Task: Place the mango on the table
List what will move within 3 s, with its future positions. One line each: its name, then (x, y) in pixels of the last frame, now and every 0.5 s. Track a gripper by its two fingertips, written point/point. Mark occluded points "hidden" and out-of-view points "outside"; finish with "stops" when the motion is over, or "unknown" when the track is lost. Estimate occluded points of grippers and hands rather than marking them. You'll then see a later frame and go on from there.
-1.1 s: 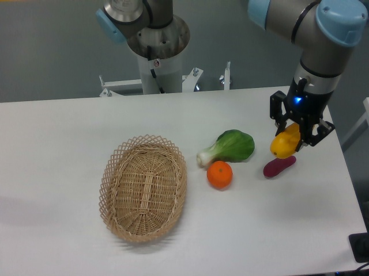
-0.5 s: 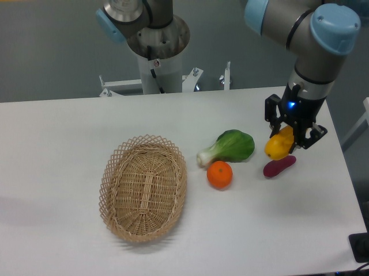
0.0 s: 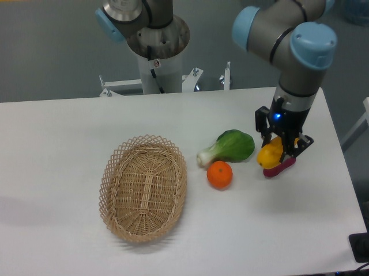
yellow mango: (273, 151) (261, 164) (248, 176) (243, 183) (243, 186) stops
gripper: (280, 157)/(268, 148) (270, 170)/(259, 162) (255, 181)/(243, 175) (250, 185)/(237, 179) (264, 188)/(235, 174) (289, 191)/(255, 177) (319, 164)/(282, 146)

